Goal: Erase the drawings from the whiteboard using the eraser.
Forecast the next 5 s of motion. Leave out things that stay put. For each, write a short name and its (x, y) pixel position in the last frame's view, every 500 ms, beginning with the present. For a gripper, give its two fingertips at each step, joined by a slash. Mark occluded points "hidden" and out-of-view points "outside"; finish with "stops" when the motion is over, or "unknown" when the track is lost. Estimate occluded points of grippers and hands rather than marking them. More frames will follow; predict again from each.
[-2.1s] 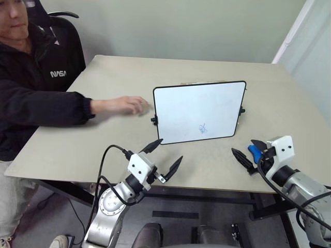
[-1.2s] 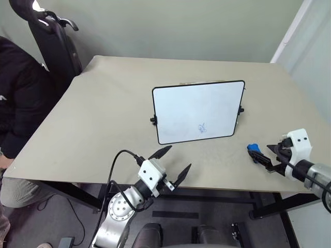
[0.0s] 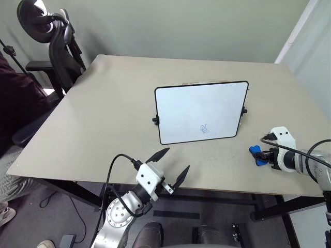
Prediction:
blue whiteboard eraser: (258, 156) (240, 145) (217, 135) (200, 128) (190, 126) (186, 125) (202, 125) (186, 127) (181, 127) (184, 129) (185, 133)
right gripper: (253, 155)/(257, 153) (235, 145)/(239, 142) (213, 136)/(217, 133) (196, 129)/(200, 126) (186, 128)/(190, 125) (182, 127)/(187, 124) (198, 127)/(203, 123) (183, 128)/(188, 125) (177, 128)/(182, 125) (180, 130)/(185, 127) (180, 134)/(185, 130)

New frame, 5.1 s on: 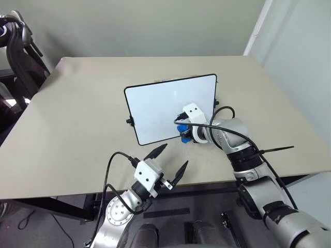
blue whiteboard eraser: (185, 133) (182, 129) (181, 129) (183, 131) (182, 128) (181, 134) (190, 132) (191, 128) (184, 123) (180, 123) (181, 123)
right gripper: (180, 134)/(185, 131) (178, 130)/(183, 126) (177, 130)/(182, 127) (178, 132)/(183, 129) (178, 129)/(182, 126) (177, 135)/(181, 132) (186, 132)/(190, 130) (187, 128)/(192, 126) (180, 124)/(184, 121) (176, 127)/(181, 122) (176, 128)/(182, 122)

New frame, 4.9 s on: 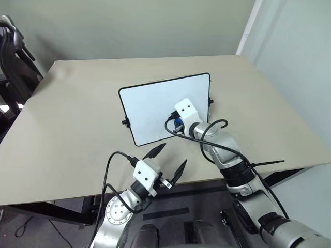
blue whiteboard eraser: (179, 126) (185, 118) (177, 121) (174, 123) (173, 113) (173, 124) (175, 119) (171, 121) (169, 125) (168, 134) (174, 131)
right gripper: (174, 130)/(180, 124) (181, 122)/(186, 116) (173, 125)/(178, 119) (170, 127)/(175, 122) (168, 117)/(174, 112) (168, 128)/(174, 123) (170, 123)/(176, 118) (166, 125)/(172, 119) (165, 129)/(170, 124) (164, 138)/(169, 133) (170, 133)/(174, 129)

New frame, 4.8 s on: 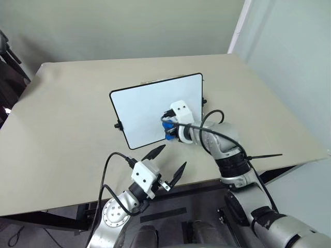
blue whiteboard eraser: (169, 130) (177, 133) (173, 135) (172, 135) (168, 135) (166, 136) (172, 131) (178, 127) (168, 136) (173, 133) (168, 134)
right gripper: (165, 132)/(170, 128) (173, 134)/(178, 131) (168, 136)/(173, 134) (167, 135)/(172, 133) (164, 136)/(168, 133) (161, 136)/(166, 134) (167, 131)/(172, 129) (173, 127)/(178, 125) (163, 136)/(167, 134) (168, 133)/(172, 131) (163, 133)/(168, 131)

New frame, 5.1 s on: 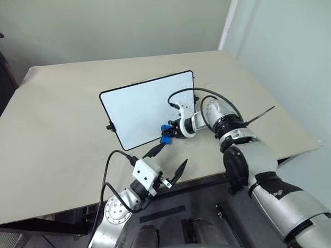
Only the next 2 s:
blue whiteboard eraser: (167, 134) (169, 136) (172, 132) (175, 128) (179, 125)
right gripper: (162, 133)/(167, 132) (164, 135)/(169, 133) (167, 131)/(172, 129) (170, 128)/(175, 126) (175, 124)/(179, 122)

